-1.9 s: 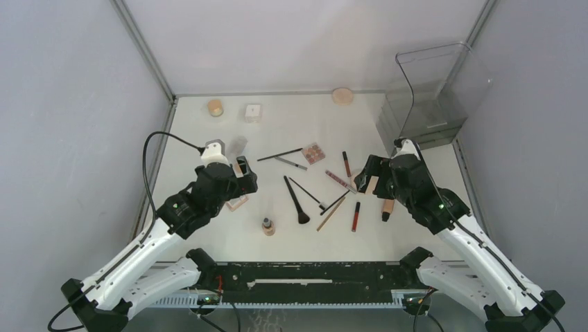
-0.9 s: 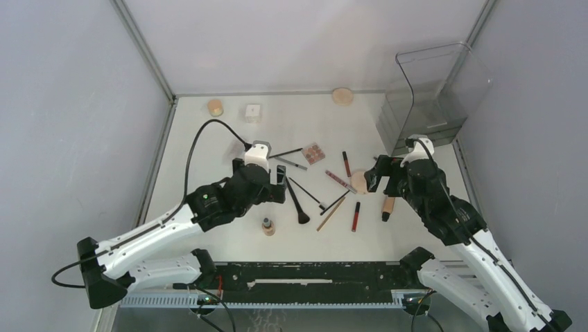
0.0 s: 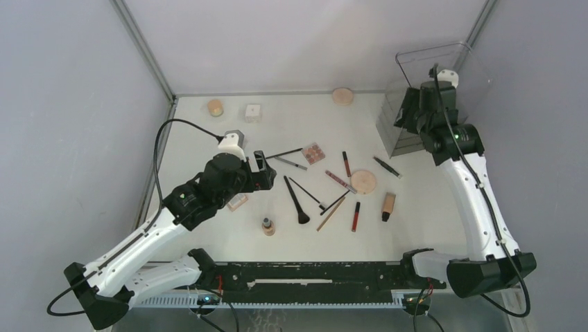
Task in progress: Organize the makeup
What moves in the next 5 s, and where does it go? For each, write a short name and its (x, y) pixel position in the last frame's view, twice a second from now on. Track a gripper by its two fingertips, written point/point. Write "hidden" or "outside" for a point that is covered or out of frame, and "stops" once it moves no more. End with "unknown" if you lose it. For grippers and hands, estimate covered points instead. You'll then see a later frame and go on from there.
robot's left gripper: (247, 173)/(274, 171) (250, 176)/(275, 174) (253, 181)/(279, 180) (258, 183)/(283, 182) (257, 183)/(282, 183) (259, 185)/(283, 184) (258, 184)/(283, 184) (260, 185)/(285, 185) (266, 188)/(290, 190) (278, 185)/(300, 190) (284, 181)/(305, 186)
robot's right gripper: (402, 116)/(423, 121) (407, 96)/(415, 97) (413, 95)/(413, 95) (414, 94)/(414, 94) (406, 88)/(406, 88) (413, 74)/(434, 78) (403, 85)/(412, 86) (398, 85)/(398, 85) (381, 75)/(392, 79) (479, 58)/(506, 72) (472, 77)/(492, 92)

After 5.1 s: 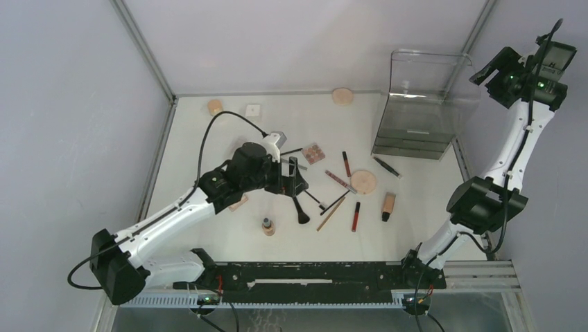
clear acrylic drawer organizer: (424, 104) (424, 104) (424, 106) (428, 115) (430, 124) stops
robot's left gripper: (285, 179)/(307, 185) (283, 176)/(306, 183) (281, 171)/(304, 177) (280, 168)/(303, 173) (292, 165)/(312, 170) (341, 176)/(358, 170) (391, 163)/(399, 151) (405, 151)/(412, 139) (408, 144)/(415, 132) stops
robot's right gripper: (474, 79)/(492, 93) (478, 83)/(483, 88) (482, 91)/(482, 91) (485, 110)/(485, 110) (480, 119)/(488, 133) (459, 88)/(482, 105) (451, 104)/(481, 120) (446, 109)/(477, 125) (444, 108)/(476, 122) (443, 109)/(477, 121) (437, 109)/(472, 121)

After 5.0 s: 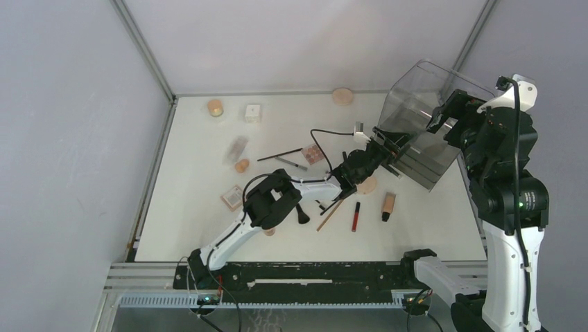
robot's left gripper: (409, 143)/(414, 131) (409, 143)/(414, 132) (398, 157)/(407, 145) (402, 152)/(411, 141) (404, 151)/(413, 142) (400, 154)/(410, 144) (397, 158)/(407, 147) (395, 158)/(405, 147) (409, 142)/(417, 132) (407, 147)/(416, 136) (406, 141)/(416, 131)

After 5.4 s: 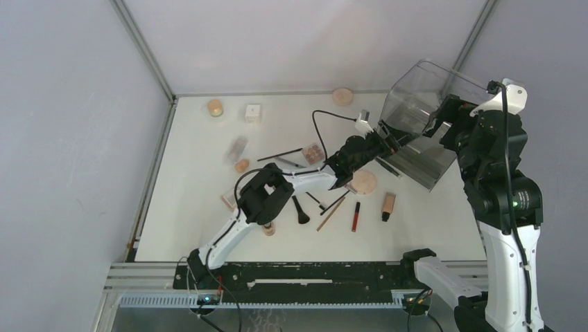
robot's left gripper: (406, 140)/(417, 132) (407, 127)/(416, 120) (409, 118)/(416, 112) (409, 113)/(416, 109) (410, 112)/(419, 108) (410, 111)/(419, 108) (419, 86)/(426, 85) (404, 90)/(414, 89) (315, 114)/(331, 110) (292, 135)/(311, 130) (284, 136)/(304, 132)
robot's right gripper: (433, 114)/(469, 124) (431, 122)/(465, 134) (458, 125)/(492, 143) (452, 129)/(481, 150) (434, 137)/(460, 155) (426, 129)/(450, 144) (424, 128)/(447, 144) (424, 124)/(447, 139) (402, 155)/(403, 155) (400, 152)/(409, 150) (399, 148)/(409, 145)

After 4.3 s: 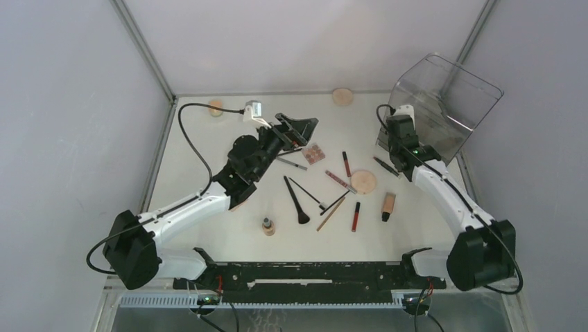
robot's left gripper: (298, 123)/(315, 119) (286, 134)/(305, 130) (283, 136)/(304, 133) (282, 137)/(303, 134) (280, 139)/(301, 136) (282, 140)/(303, 138) (285, 142)/(306, 140) (288, 144)/(309, 142) (290, 144)/(310, 142) (292, 147)/(313, 145) (294, 147)/(314, 146)
robot's right gripper: (401, 150)/(406, 149) (400, 151)/(409, 148) (396, 145)/(416, 143) (406, 144)/(415, 147) (409, 145)/(418, 148) (413, 142)/(423, 146) (424, 128)/(436, 133) (411, 144)/(427, 152) (407, 144)/(422, 153) (409, 139)/(424, 145) (414, 130)/(430, 137)

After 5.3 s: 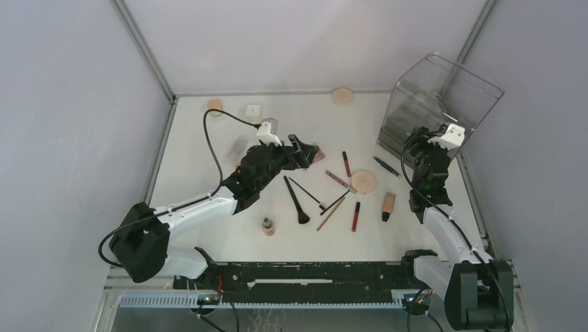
robot's left gripper: (296, 147)/(316, 146) (294, 144)/(313, 141) (288, 139)/(307, 135) (287, 140)/(307, 136) (288, 140)/(307, 137) (302, 136)/(321, 133) (352, 138)/(371, 137) (355, 145)/(374, 144) (359, 147)/(377, 146) (362, 143)/(380, 142) (370, 137)/(385, 131)
robot's right gripper: (416, 128)/(433, 134) (404, 130)/(428, 130) (404, 144)/(423, 136) (403, 141)/(418, 133) (405, 139)/(418, 131) (425, 91)/(461, 95) (464, 73)/(492, 85) (467, 63)/(495, 76) (477, 63)/(502, 79) (475, 66)/(496, 83) (472, 69)/(491, 88)

